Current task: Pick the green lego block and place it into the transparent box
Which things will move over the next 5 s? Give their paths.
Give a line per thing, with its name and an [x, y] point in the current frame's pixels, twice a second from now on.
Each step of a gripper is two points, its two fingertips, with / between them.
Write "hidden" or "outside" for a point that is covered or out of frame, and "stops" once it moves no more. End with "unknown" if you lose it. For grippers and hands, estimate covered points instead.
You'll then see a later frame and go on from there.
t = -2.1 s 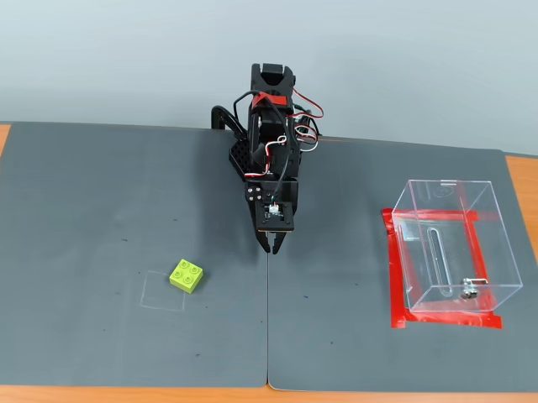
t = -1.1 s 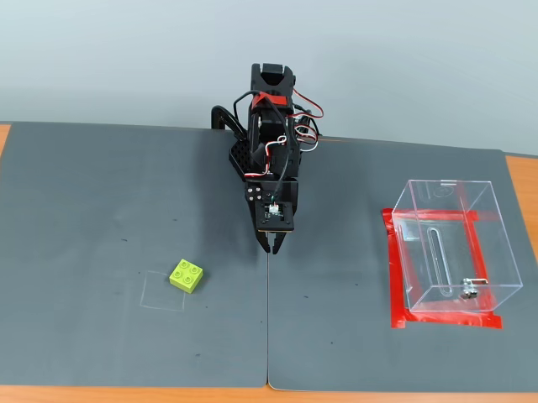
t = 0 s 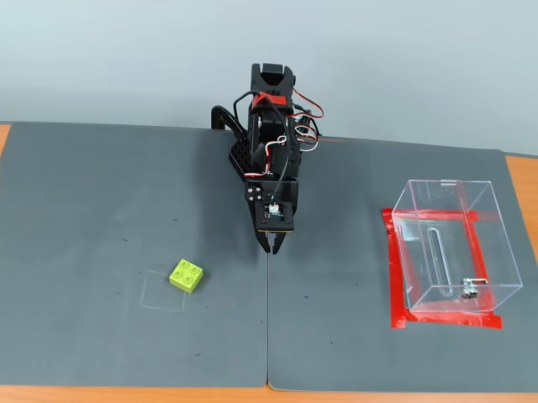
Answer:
gripper: [269, 252]/[269, 252] [269, 252]/[269, 252] [269, 252]/[269, 252] [272, 250]/[271, 250] [263, 252]/[262, 252] [200, 243]/[200, 242] [192, 246]/[168, 234] [193, 260]/[159, 245] [188, 269]/[154, 254] [188, 278]/[155, 264] [192, 286]/[158, 274]

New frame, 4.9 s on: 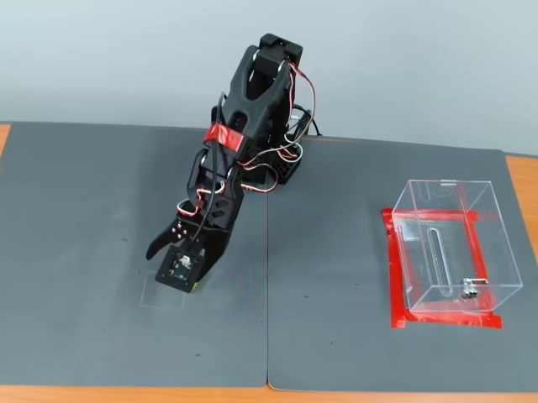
green lego block: [186, 276] [186, 276] [186, 276] [186, 276] [186, 276] [216, 276] [290, 272] [399, 229] [450, 211] [463, 210] [438, 237]
gripper: [190, 285]/[156, 273] [195, 288]/[161, 277] [194, 288]/[177, 283] [194, 288]/[178, 283] [196, 287]/[179, 282] [209, 283]/[190, 278] [298, 280]/[280, 282] [422, 224]/[411, 234] [466, 204]/[461, 216] [477, 204]/[474, 216] [477, 204]/[473, 223]

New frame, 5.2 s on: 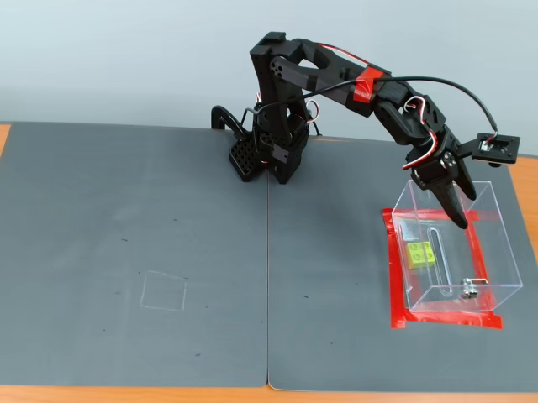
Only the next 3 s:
gripper: [477, 204]/[473, 223] [460, 218]/[457, 225] [375, 230]/[375, 230] [297, 248]/[297, 248] [276, 256]/[276, 256] [267, 252]/[267, 252] [268, 252]/[268, 252]

